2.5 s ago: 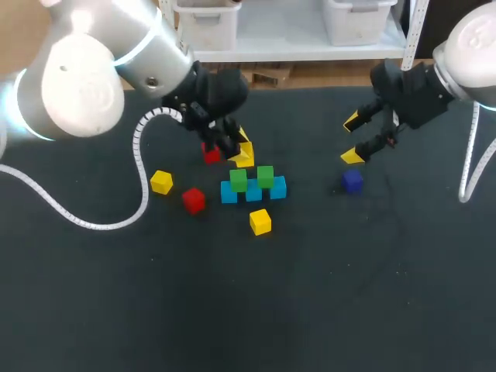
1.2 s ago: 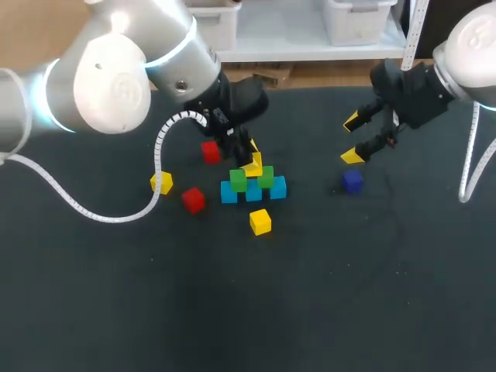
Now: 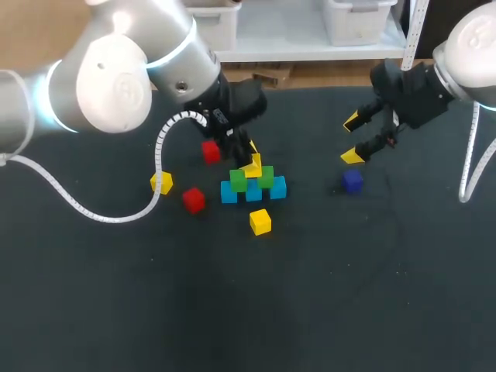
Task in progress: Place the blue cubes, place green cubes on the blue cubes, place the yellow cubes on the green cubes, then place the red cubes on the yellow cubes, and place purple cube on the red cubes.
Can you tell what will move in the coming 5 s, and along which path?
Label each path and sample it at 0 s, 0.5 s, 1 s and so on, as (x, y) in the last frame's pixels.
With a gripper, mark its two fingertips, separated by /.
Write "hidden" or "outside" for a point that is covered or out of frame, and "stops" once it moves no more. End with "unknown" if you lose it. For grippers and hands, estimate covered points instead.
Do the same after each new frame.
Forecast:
yellow cube: (161, 182) (161, 182) (161, 182) (161, 182) (161, 182) (161, 182) (161, 182) (161, 182) (162, 182) (165, 172) (183, 163)
robot's left gripper: (252, 156)/(253, 167) (251, 155)/(252, 166) (251, 155)/(251, 168) (250, 149)/(251, 172) (230, 126)/(231, 162) (182, 144)/(171, 181) (162, 157)/(141, 190) (166, 164)/(144, 195) (167, 169)/(152, 189) (167, 169)/(159, 179) (172, 147)/(169, 158)

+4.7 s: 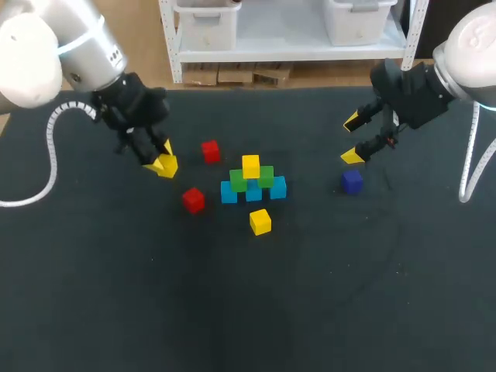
yellow cube: (167, 166) (193, 162) (216, 158) (223, 160) (229, 161) (233, 162) (233, 164) (233, 165) stops
robot's left gripper: (168, 157)/(162, 168) (182, 145)/(182, 157) (215, 150)/(215, 163) (221, 151)/(221, 163) (227, 153)/(226, 164) (230, 154)/(230, 165) (230, 155)/(230, 167) (230, 157)/(230, 169) stops

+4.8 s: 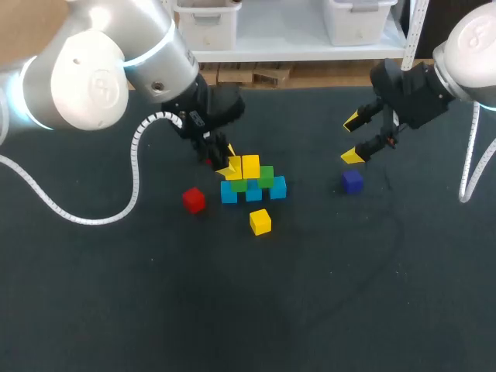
robot's left gripper: (230, 160)/(230, 171) (231, 159)/(231, 171) (231, 158)/(231, 172) (231, 149)/(231, 182) (216, 135)/(215, 170) (171, 138)/(163, 175) (164, 138)/(151, 174) stops
robot's right gripper: (346, 159)/(348, 129) (346, 159)/(348, 129) (346, 159)/(348, 129) (346, 159)/(348, 129) (346, 159)/(348, 129) (346, 159)/(348, 129) (346, 158)/(348, 129) (337, 194)/(324, 157) (311, 231)/(300, 194) (283, 240)/(270, 202) (275, 239)/(260, 204)

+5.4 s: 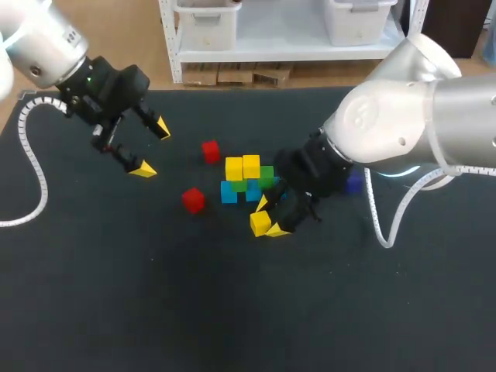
yellow cube: (260, 223) (271, 207) (281, 191) (294, 170) (277, 162) (270, 164) stops
robot's right gripper: (269, 235)/(260, 213) (267, 230)/(262, 217) (284, 197)/(283, 185) (298, 175)/(299, 163) (282, 167)/(282, 154) (275, 169)/(274, 156) (273, 169)/(273, 157) (271, 168)/(271, 156) (272, 170)/(272, 158) (272, 174)/(271, 155) (284, 176)/(284, 144)

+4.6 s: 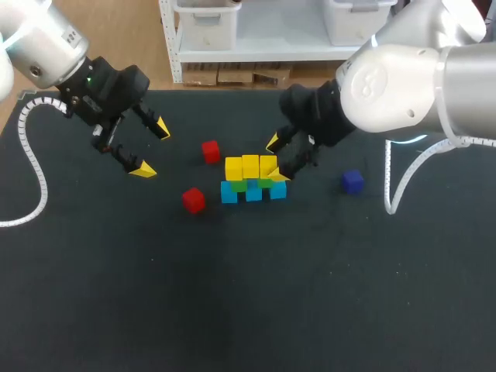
robot's left gripper: (165, 137)/(152, 172) (165, 137)/(152, 172) (165, 137)/(152, 172) (165, 137)/(152, 172) (165, 137)/(152, 172) (165, 137)/(152, 172) (165, 137)/(152, 172) (165, 137)/(152, 172) (165, 137)/(152, 172) (165, 137)/(152, 172) (193, 157)/(170, 194)
robot's right gripper: (272, 177)/(271, 152) (289, 175)/(289, 148) (288, 165)/(288, 162) (282, 163)/(282, 162) (281, 162)/(281, 161) (281, 162)/(281, 162) (291, 165)/(290, 155) (321, 166)/(316, 132) (345, 154)/(341, 121) (358, 153)/(352, 118) (358, 153)/(351, 118)

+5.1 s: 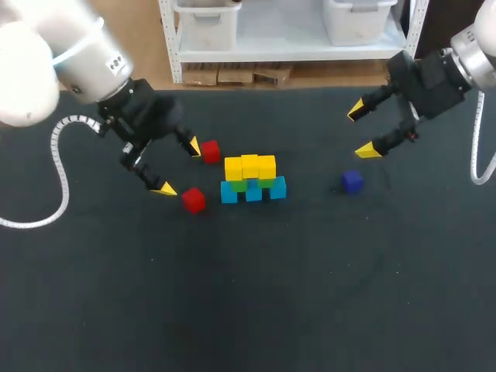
red cube: (211, 152) (211, 152) (211, 152) (210, 151) (208, 149) (207, 147) (212, 141) (229, 128) (254, 133) (266, 145) (265, 153)
robot's left gripper: (196, 156)/(173, 192) (195, 131)/(183, 164) (196, 129)/(200, 159) (200, 131)/(208, 160) (205, 136)/(212, 161) (205, 143)/(208, 153) (193, 128)/(196, 138) (210, 107)/(212, 120) (255, 124)/(255, 137) (264, 139)/(264, 151) (262, 143)/(262, 156)

